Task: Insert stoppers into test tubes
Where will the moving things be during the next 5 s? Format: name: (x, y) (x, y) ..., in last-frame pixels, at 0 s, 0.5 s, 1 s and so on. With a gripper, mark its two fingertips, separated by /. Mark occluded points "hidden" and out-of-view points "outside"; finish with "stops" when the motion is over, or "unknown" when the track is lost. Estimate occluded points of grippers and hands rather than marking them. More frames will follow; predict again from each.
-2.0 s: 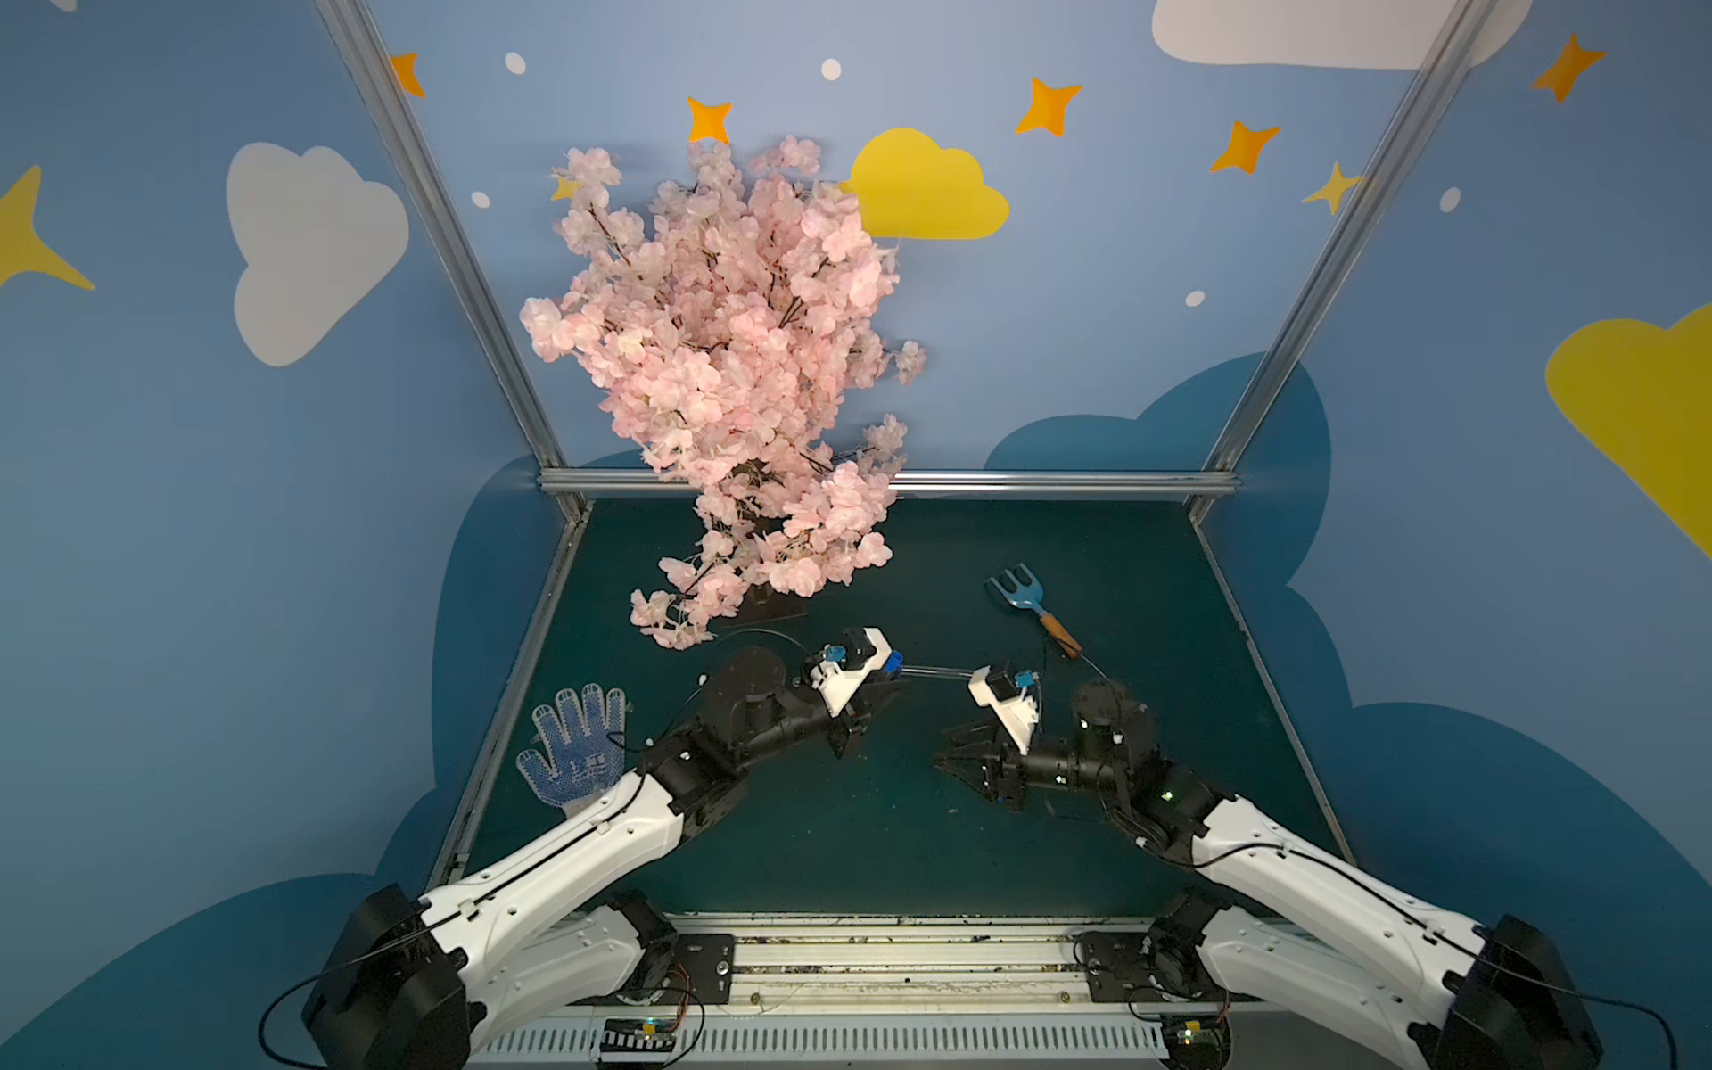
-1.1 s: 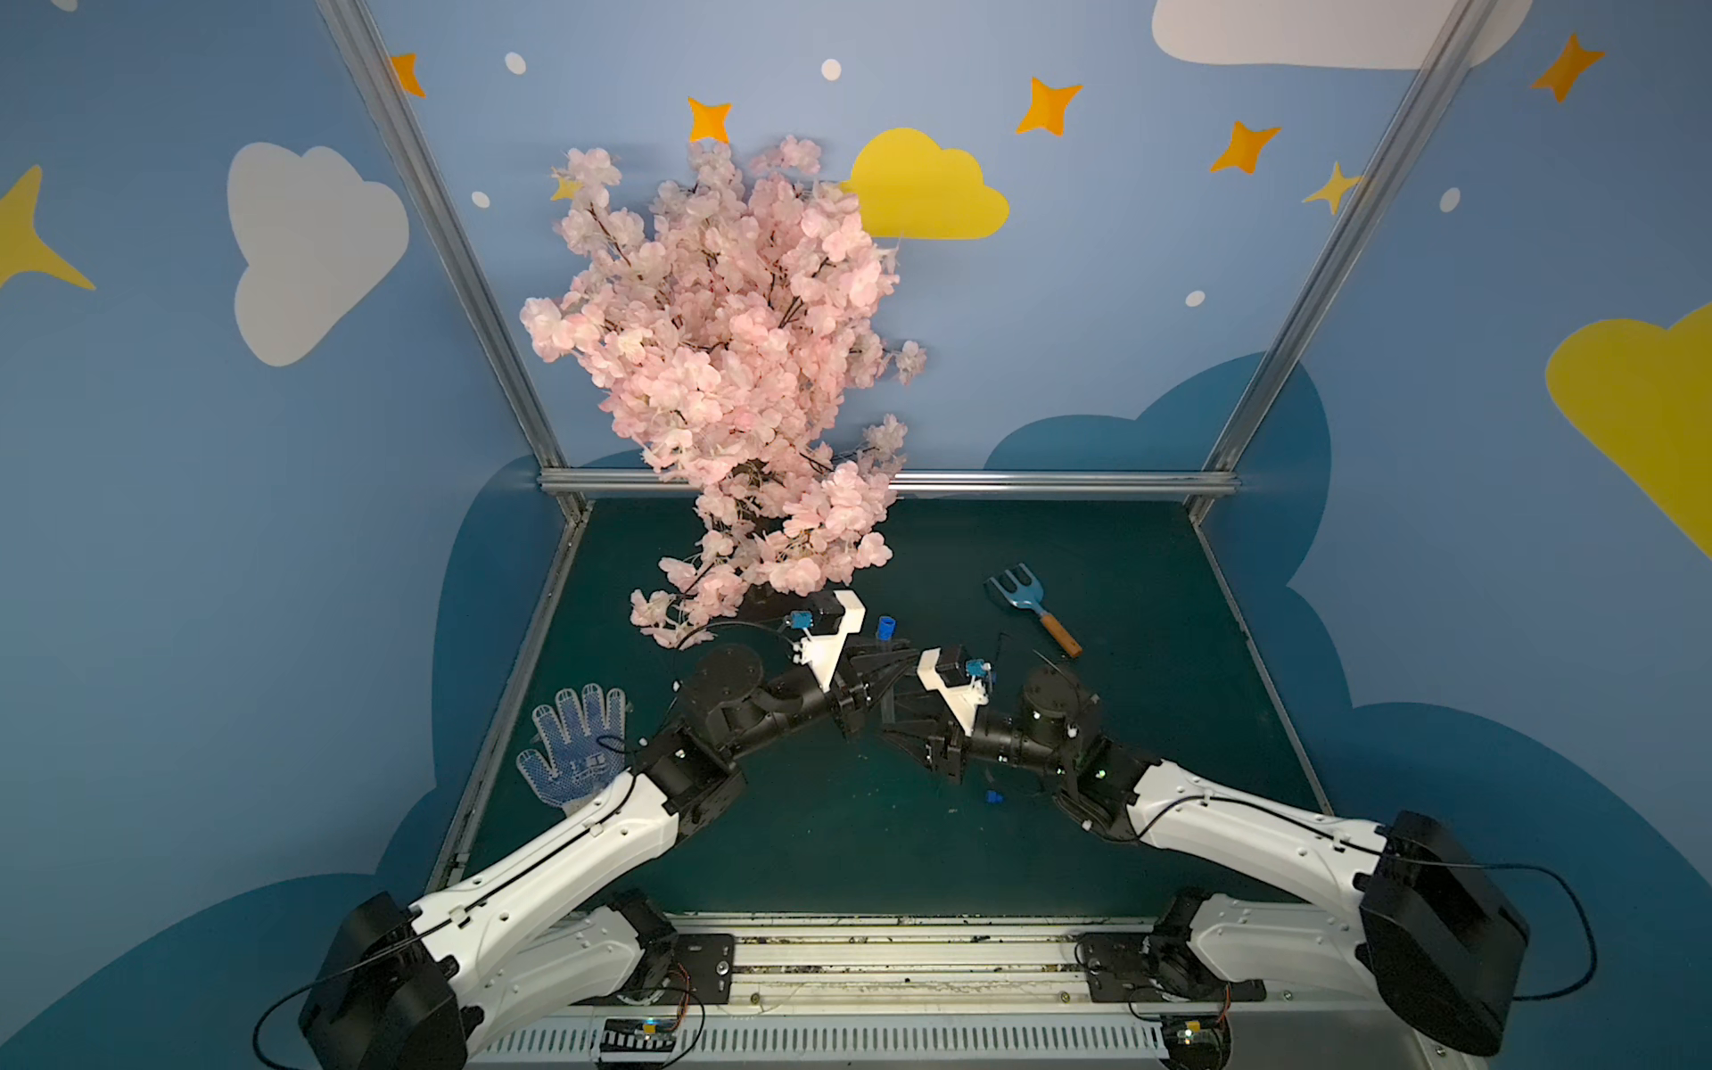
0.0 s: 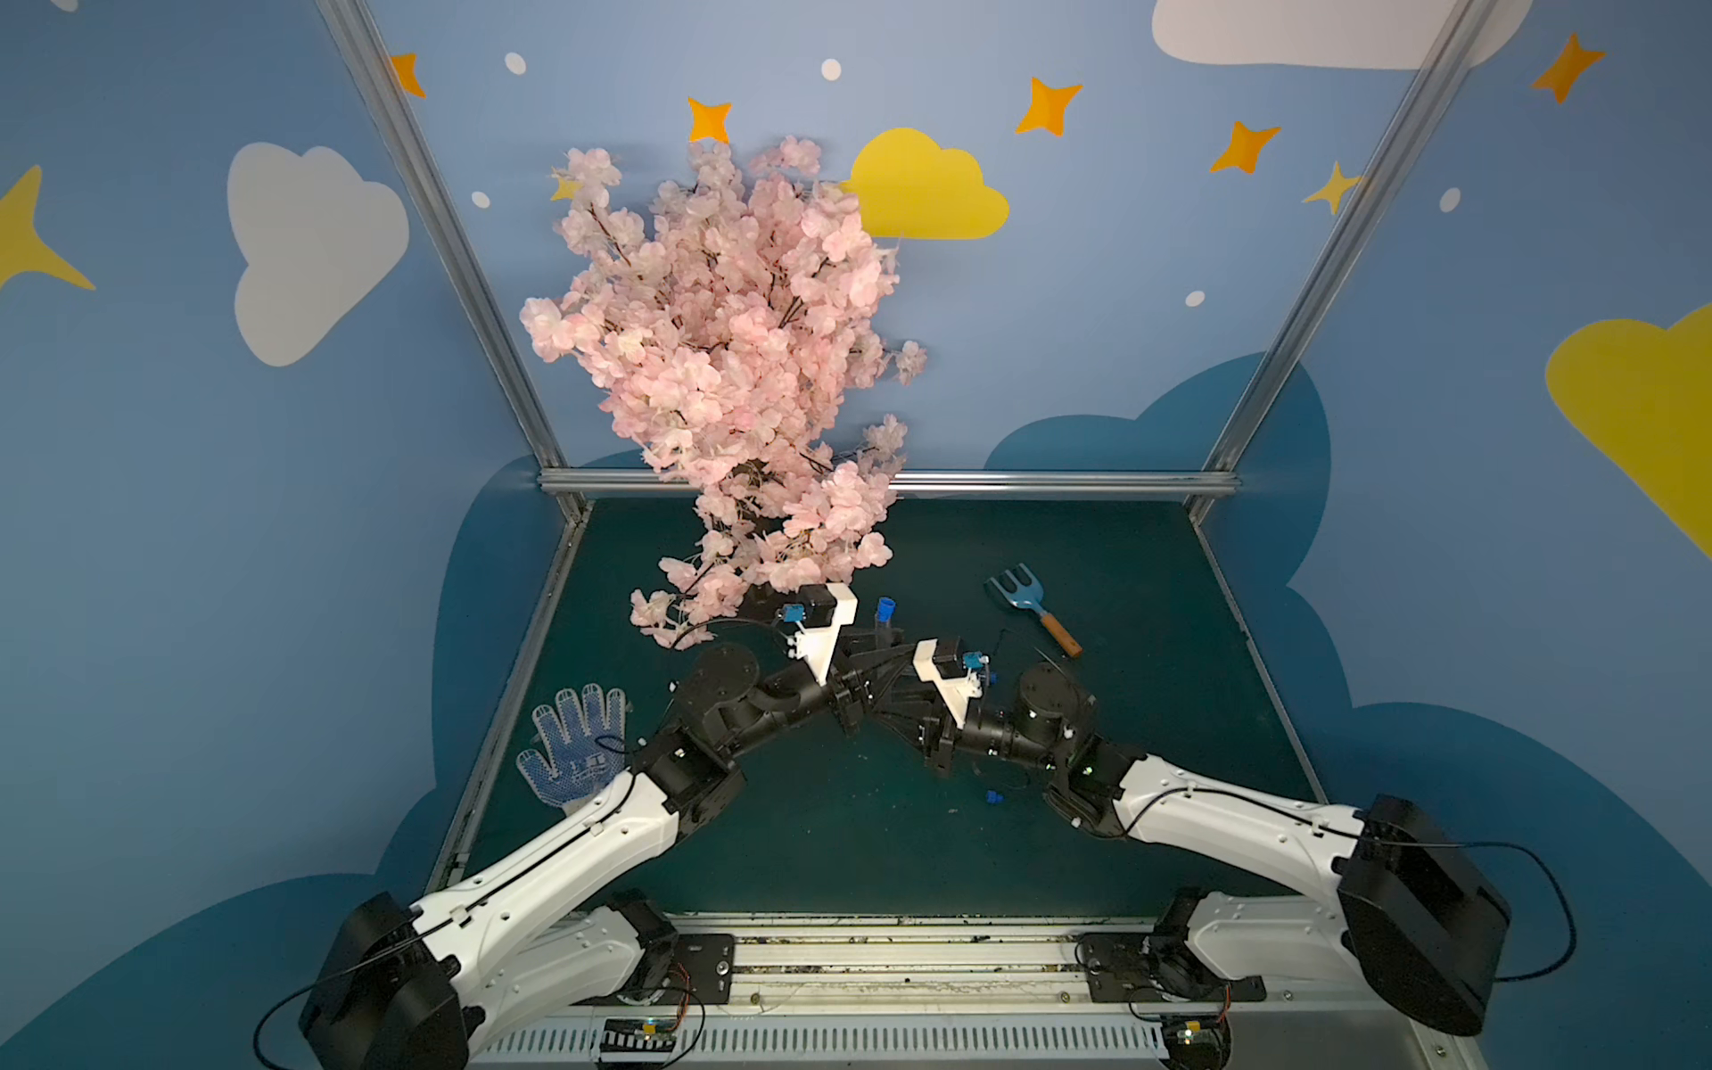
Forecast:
clear test tube: (880, 661) (885, 647) (885, 645) (884, 649) (882, 666) (882, 694) (885, 710) stops
blue stopper: (885, 610) (891, 597) (893, 593) (896, 598) (903, 623) (916, 665) (926, 689) stops
left gripper: (904, 642)/(902, 661) (904, 650)/(902, 669) (902, 654)/(900, 673) (899, 662)/(895, 681) (890, 677)/(889, 694) (883, 695)/(889, 709) (889, 704)/(894, 718) stops
right gripper: (872, 687)/(869, 706) (872, 685)/(869, 704) (872, 683)/(869, 704) (876, 683)/(871, 713) (921, 676)/(916, 705) (965, 667)/(966, 679) (939, 673)/(942, 681) (939, 676)/(942, 684) stops

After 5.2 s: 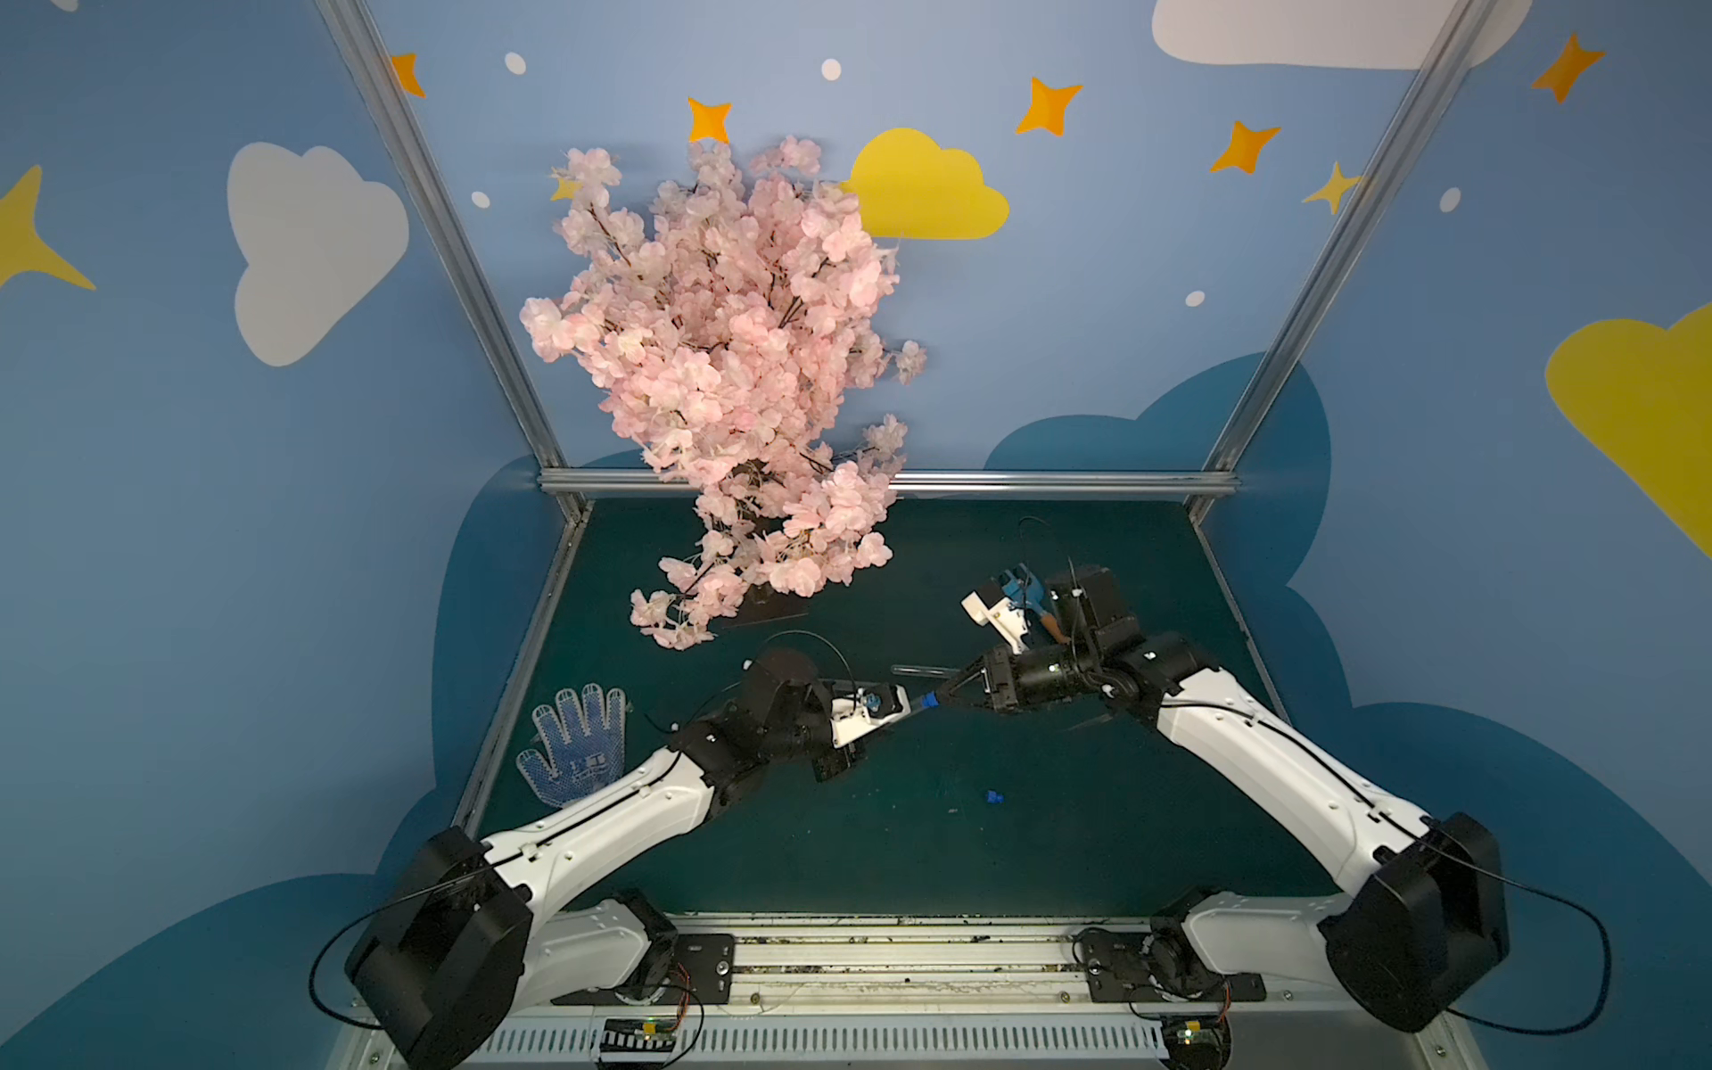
left gripper: (893, 709)/(896, 722) (891, 714)/(893, 728) (885, 722)/(888, 736) (876, 732)/(880, 745) (869, 744)/(874, 757) (865, 754)/(870, 767) (861, 761)/(867, 775) (858, 769)/(863, 782) (856, 772)/(861, 786) (867, 768)/(872, 782) (884, 763)/(888, 777)
right gripper: (936, 690)/(939, 698) (928, 695)/(931, 704) (923, 704)/(926, 712) (915, 711)/(918, 719) (906, 719)/(908, 727) (900, 728)/(902, 736) (896, 737)/(899, 745) (892, 744)/(895, 752) (891, 746)/(893, 754) (904, 742)/(907, 750) (924, 735)/(927, 743)

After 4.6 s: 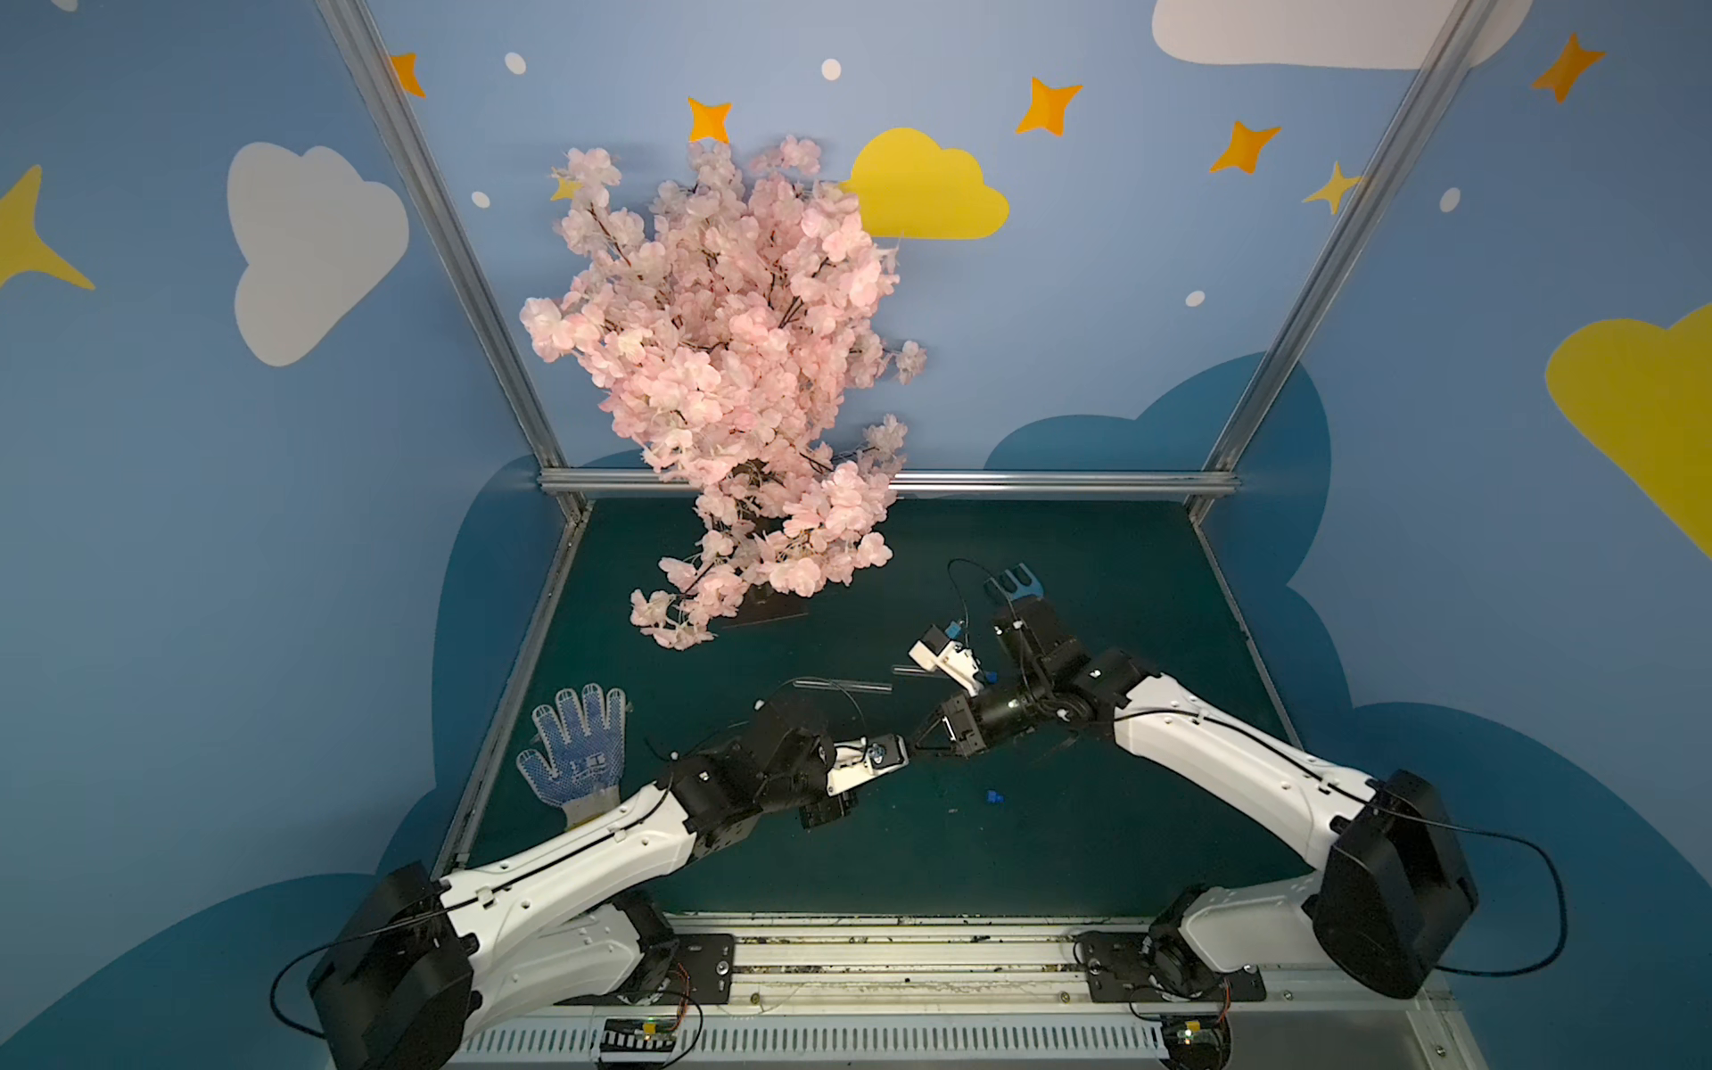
left gripper: (869, 768)/(875, 781) (888, 762)/(891, 776) (888, 762)/(891, 776) (891, 752)/(896, 765) (891, 740)/(895, 754) stops
right gripper: (907, 741)/(909, 749) (928, 733)/(931, 741) (939, 728)/(942, 736) (1024, 701)/(1027, 712) (999, 700)/(1000, 709) (973, 699)/(974, 707) (947, 701)/(950, 709) (931, 701)/(934, 709) (920, 704)/(923, 712) stops

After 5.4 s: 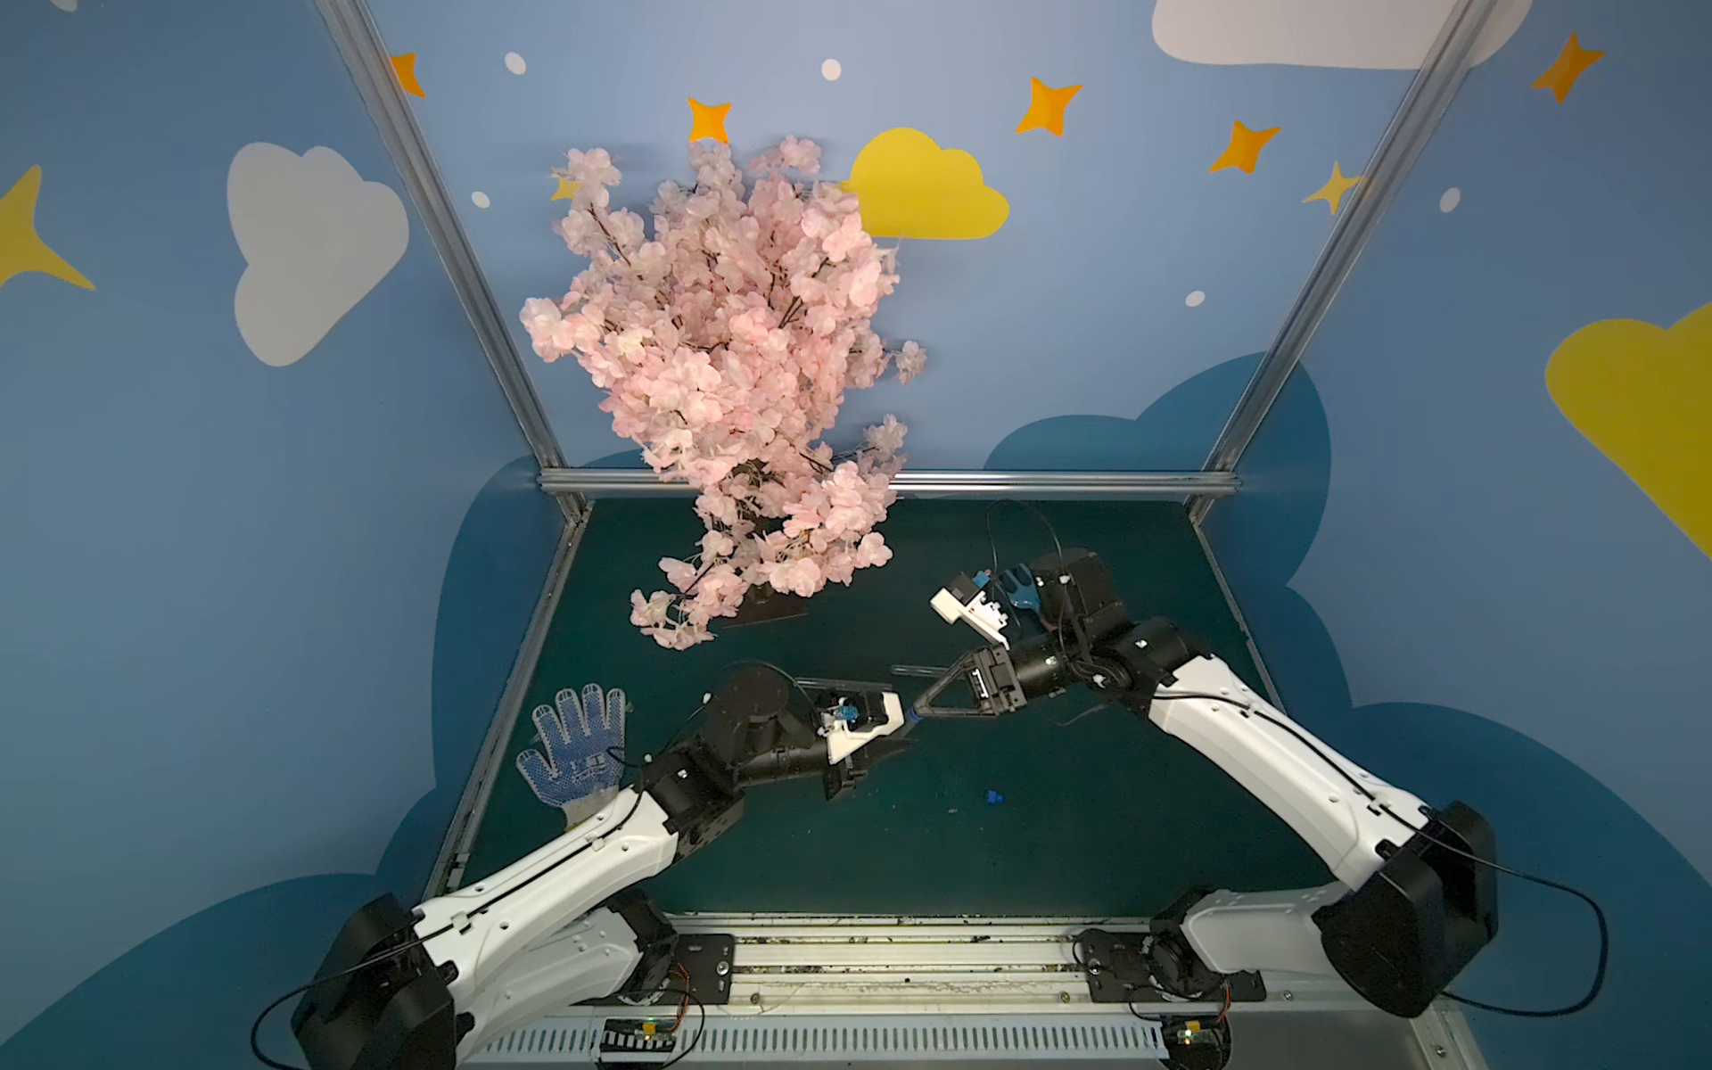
right gripper: (915, 704)/(917, 712) (912, 704)/(915, 712) (911, 705)/(914, 713) (910, 706)/(912, 714) (909, 706)/(912, 714) (902, 706)/(907, 717) (890, 704)/(896, 717) (879, 704)/(885, 717) (880, 709)/(885, 722) (907, 716)/(910, 727) (949, 712)/(951, 723)

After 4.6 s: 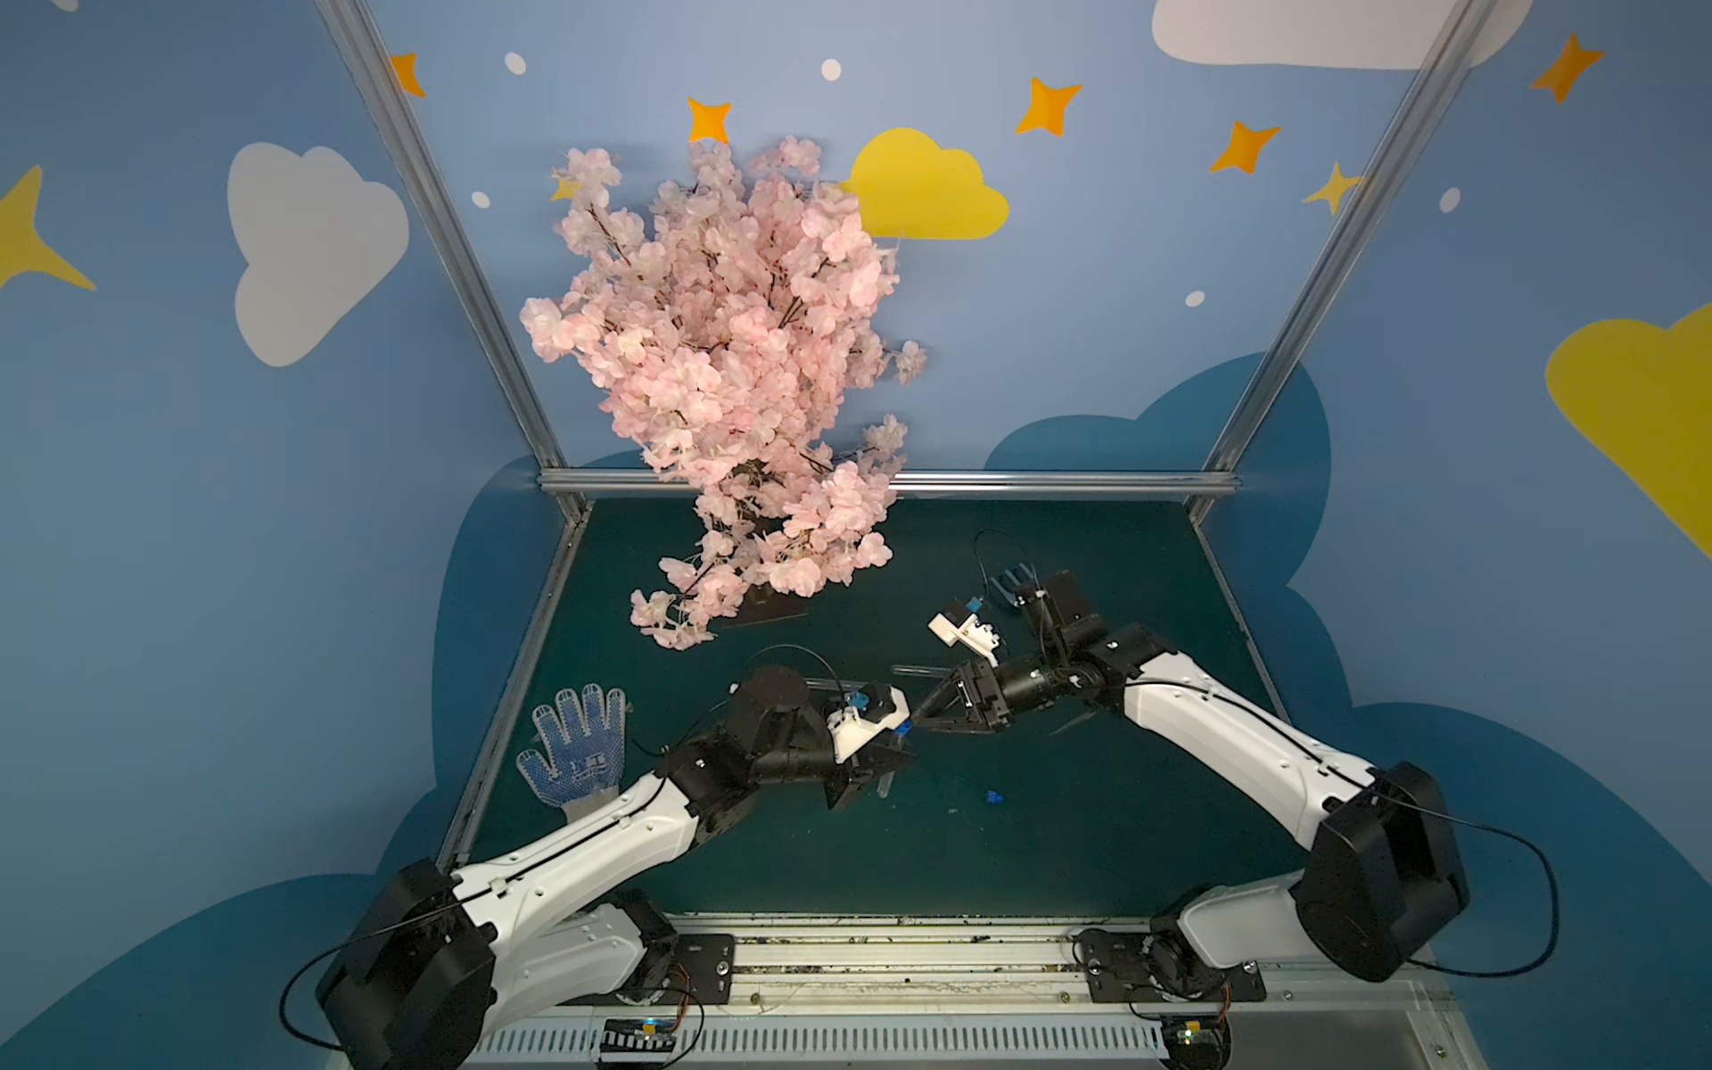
clear test tube: (893, 760) (888, 732) (886, 707) (934, 711) (949, 707) stops
blue stopper: (902, 730) hidden hidden hidden hidden hidden (1006, 720) stops
left gripper: (902, 749)/(902, 765) (897, 720)/(900, 736) (897, 694)/(903, 709) (951, 701)/(954, 714) (971, 702)/(969, 715) (978, 706)/(974, 722) (979, 705)/(974, 727) (944, 701)/(940, 728) (869, 695)/(867, 722) (861, 671)/(859, 695) (853, 677)/(851, 695)
right gripper: (912, 717)/(915, 728) (958, 711)/(960, 722) (1007, 704)/(1009, 715) (1087, 677)/(1090, 690) (1094, 685)/(1097, 699) (1091, 690)/(1094, 704) (1089, 694)/(1091, 707) (1084, 699)/(1087, 712) (1075, 706)/(1078, 720) stops

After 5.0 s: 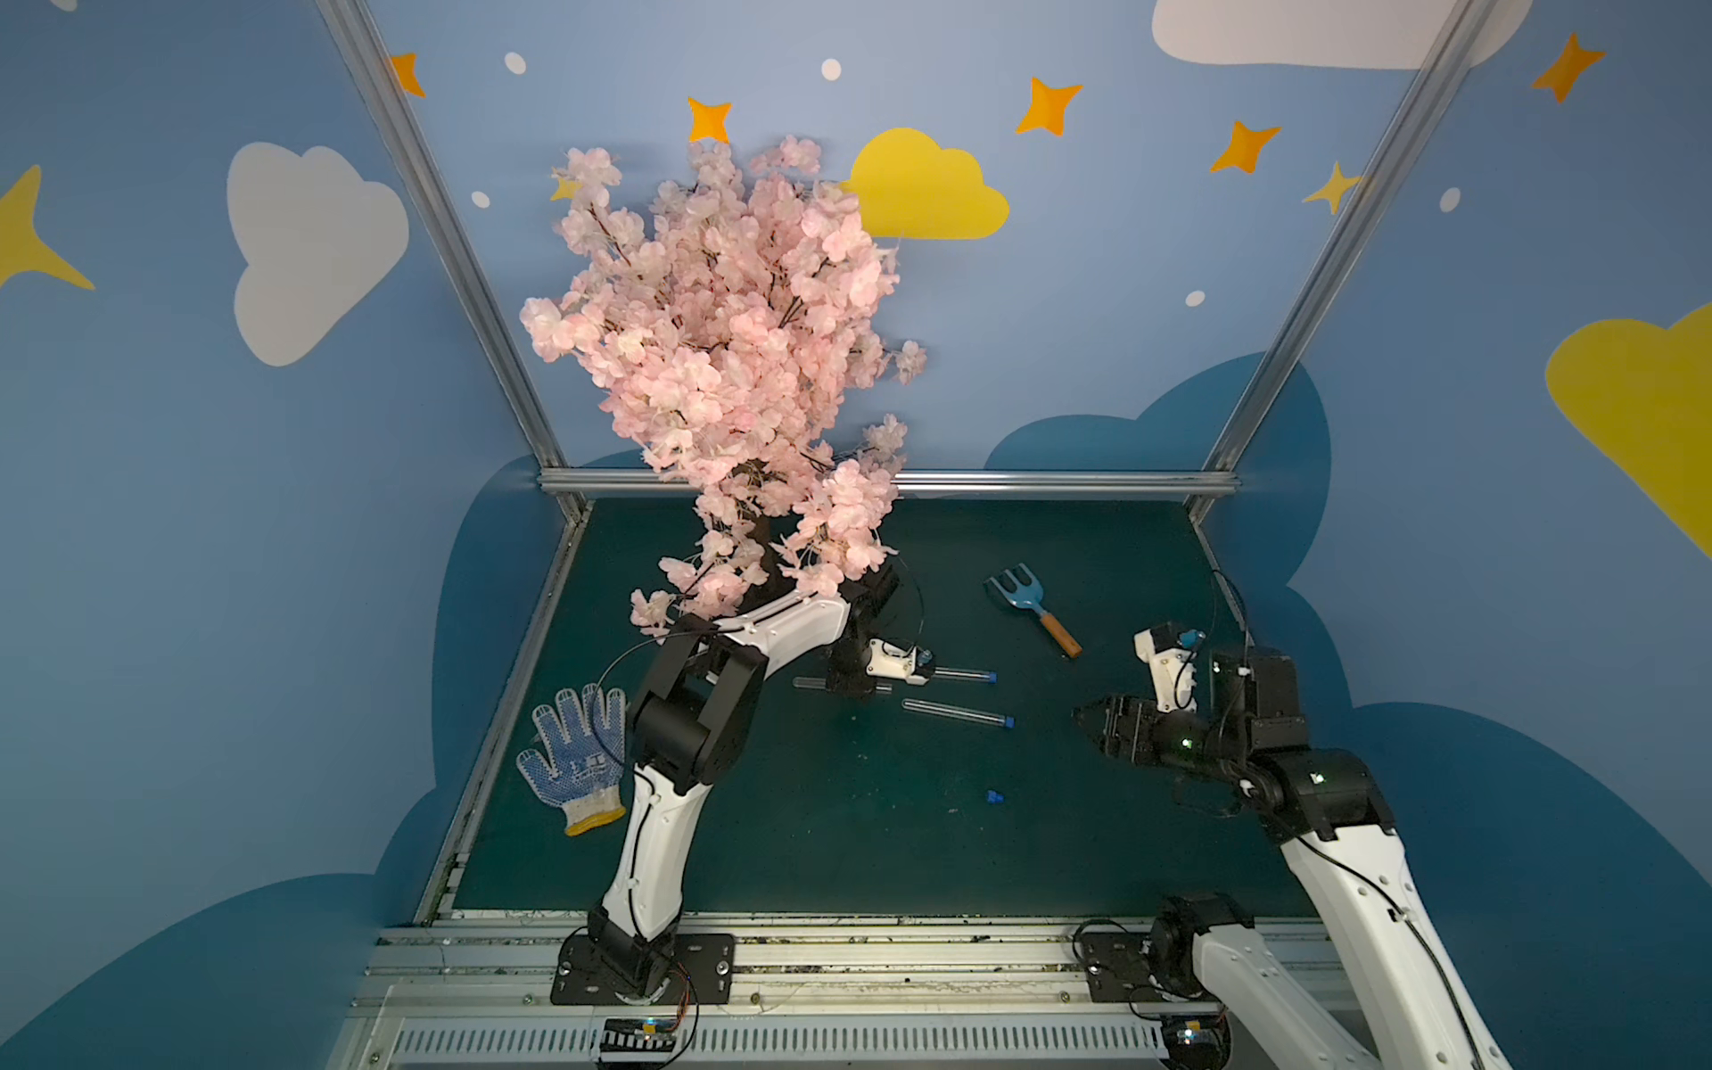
clear test tube: (843, 685) (840, 682) (847, 686) (880, 704) stops
left gripper: (853, 677)/(851, 695) (845, 677)/(845, 690) (848, 680)/(848, 694) (877, 698)/(877, 712) (881, 698)/(881, 712) (884, 698)/(884, 712) (885, 698)/(885, 712) (861, 709)/(864, 722) stops
right gripper: (1073, 709)/(1075, 722) (1073, 709)/(1075, 722) (1039, 700)/(1042, 710) (952, 693)/(955, 704) (937, 695)/(940, 705) (930, 695)/(933, 706) (928, 695)/(931, 706) (923, 695)/(926, 704) (917, 695)/(920, 704) (928, 686)/(931, 701) (939, 676)/(942, 699)

